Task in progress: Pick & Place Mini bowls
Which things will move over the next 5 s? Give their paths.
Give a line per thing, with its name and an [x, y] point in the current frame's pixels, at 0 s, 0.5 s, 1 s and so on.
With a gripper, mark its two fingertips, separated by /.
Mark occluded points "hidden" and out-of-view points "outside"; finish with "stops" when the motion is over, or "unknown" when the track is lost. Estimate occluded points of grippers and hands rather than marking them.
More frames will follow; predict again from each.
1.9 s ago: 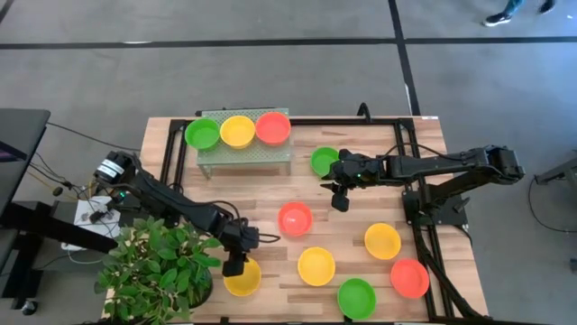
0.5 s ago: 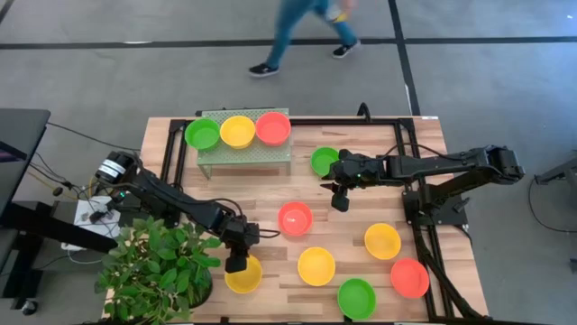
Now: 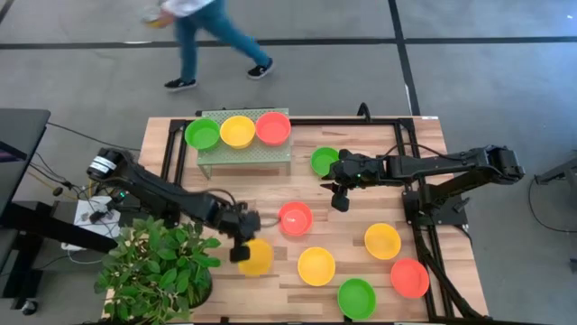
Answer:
yellow bowl: [254, 257] [256, 172] [234, 127] [234, 130] [236, 134] [236, 134] [236, 139] stops
robot's left gripper: [255, 236]/[255, 237] [244, 155]/[244, 155] [220, 121]/[220, 121] [220, 124]/[220, 124] [220, 125]/[223, 126] [222, 124]/[222, 125] [222, 130]/[222, 130] [227, 120]/[230, 122] [252, 153]/[253, 157] [254, 166]/[255, 171] [254, 166]/[255, 171]
robot's right gripper: [321, 185]/[322, 180] [320, 185]/[321, 180] [320, 185]/[321, 180] [320, 185]/[321, 180] [320, 185]/[321, 180] [320, 185]/[321, 180] [320, 185]/[321, 180] [320, 185]/[321, 180] [318, 184]/[320, 179] [318, 181]/[321, 173] [324, 176]/[327, 169]

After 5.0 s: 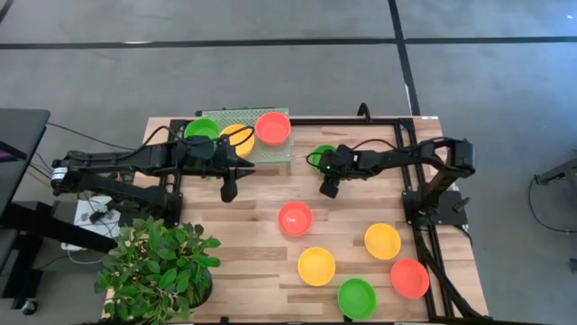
green bowl: [325, 160] [311, 182] [296, 204] [288, 210] [281, 200] [256, 171] [224, 144] [200, 129] [201, 131] stops
robot's left gripper: [254, 166]/[255, 171] [264, 188]/[264, 193] [285, 211]/[283, 219] [283, 223]/[282, 226] [281, 225]/[281, 225] [270, 217]/[270, 217] [223, 146]/[224, 146] [211, 136]/[211, 136] [213, 135]/[214, 136] [219, 130]/[223, 133] [238, 141]/[241, 146]
robot's right gripper: [324, 176]/[327, 169] [318, 188]/[318, 187] [295, 225]/[295, 225] [289, 226]/[289, 226] [288, 224]/[288, 220] [310, 208]/[309, 203] [323, 196]/[323, 192] [322, 196]/[322, 192] [322, 196]/[322, 192] [322, 196]/[322, 192] [315, 203]/[315, 199]

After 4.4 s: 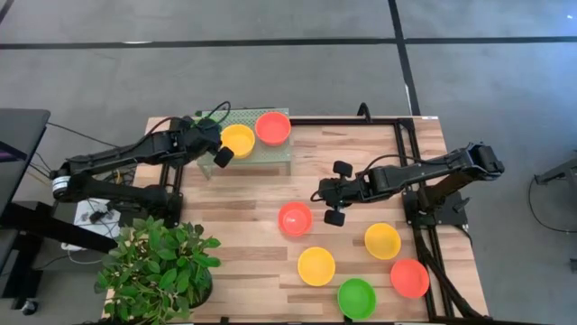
red bowl: [295, 218] [295, 218] [294, 218] [294, 218] [293, 189] [291, 163] [285, 150] [279, 136] [275, 128] stops
robot's left gripper: [217, 132]/[221, 135] [235, 134]/[239, 139] [245, 150]/[248, 155] [248, 151]/[250, 156] [248, 151]/[251, 156] [249, 156]/[252, 161] [251, 164]/[252, 169] [250, 164]/[252, 169] [250, 164]/[252, 169] [250, 165]/[252, 170] [251, 177]/[253, 183]
robot's right gripper: [322, 196]/[322, 192] [318, 197]/[318, 193] [306, 233]/[304, 223] [306, 232]/[304, 224] [305, 220]/[305, 220] [291, 175]/[291, 175] [276, 140]/[276, 140] [275, 138]/[275, 137] [275, 143]/[275, 138] [302, 167]/[302, 163] [340, 198]/[342, 194]

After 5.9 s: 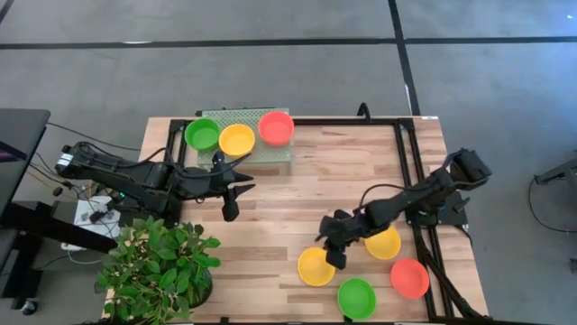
yellow bowl: [316, 266] [316, 266] [318, 265] [311, 251] [296, 225] [294, 214] [292, 213] [283, 212] [263, 168] [236, 135] [238, 138]
robot's left gripper: [254, 179]/[255, 184] [254, 178]/[256, 184] [254, 178]/[256, 184] [262, 197]/[262, 202] [285, 223]/[284, 226] [289, 222]/[287, 231] [288, 228]/[288, 228] [284, 235]/[284, 235] [262, 178]/[262, 178] [244, 145]/[244, 145] [249, 145]/[250, 147]
robot's right gripper: [324, 249]/[325, 246] [323, 251]/[323, 248] [324, 255]/[325, 252] [315, 242]/[315, 242] [298, 205]/[298, 205] [298, 203]/[298, 203] [293, 200]/[294, 198] [307, 188]/[307, 185] [330, 193]/[331, 190] stops

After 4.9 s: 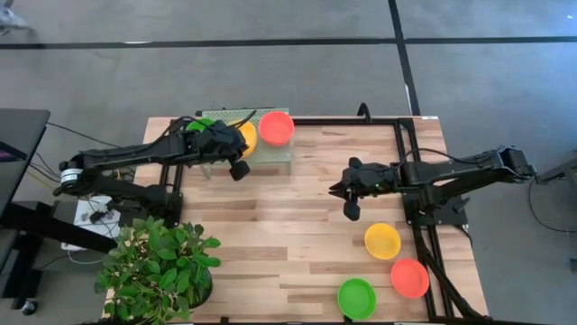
green bowl: [356, 299] [356, 299] [356, 299] [355, 296] [354, 292] [349, 283] [325, 250] [304, 224] [293, 229] [271, 216] [233, 163]
robot's left gripper: [248, 147]/[248, 148] [250, 143]/[252, 149] [256, 169]/[258, 176] [257, 171]/[258, 177] [258, 170]/[259, 177] [267, 184]/[266, 191] [287, 228]/[282, 237] [295, 225]/[290, 233] [290, 237]/[290, 238] [270, 240]/[269, 241] [240, 179]/[240, 180]
robot's right gripper: [329, 193]/[329, 190] [328, 189]/[328, 186] [332, 229]/[333, 223] [340, 271]/[338, 262] [351, 285]/[349, 276] [345, 269]/[345, 268] [315, 223]/[316, 223] [311, 214]/[311, 213] [304, 209]/[305, 206] [304, 207]/[305, 204] [315, 195]/[315, 191]

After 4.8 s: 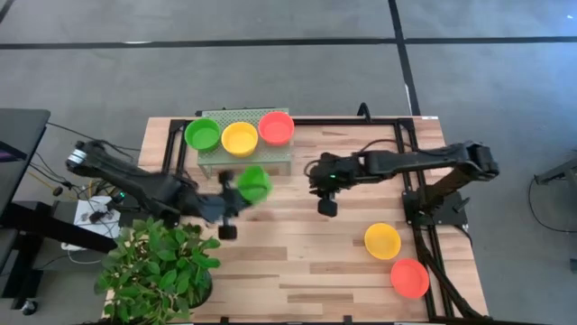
green bowl: [253, 184] [203, 132] [200, 132] stops
yellow bowl: [382, 241] [382, 241] [382, 241] [382, 241] [382, 241] [382, 241] [382, 241] [382, 241] [382, 241] hidden [317, 233]
robot's left gripper: [254, 203]/[254, 204] [213, 150]/[213, 150] [202, 144]/[203, 144] [208, 145]/[210, 148] [210, 138]/[214, 144] [238, 145]/[241, 153] [262, 183]/[263, 192] [268, 190]/[269, 198] [269, 189]/[270, 198] [271, 190]/[271, 198] [279, 216]/[277, 224]
robot's right gripper: [309, 194]/[309, 190] [316, 200]/[316, 196] [312, 209]/[313, 205] [313, 209]/[313, 205] [313, 209]/[313, 205] [326, 209]/[327, 206] [367, 229]/[369, 226] [364, 254]/[367, 252] [367, 250]/[370, 248] [366, 251]/[367, 250] [331, 249]/[331, 249]

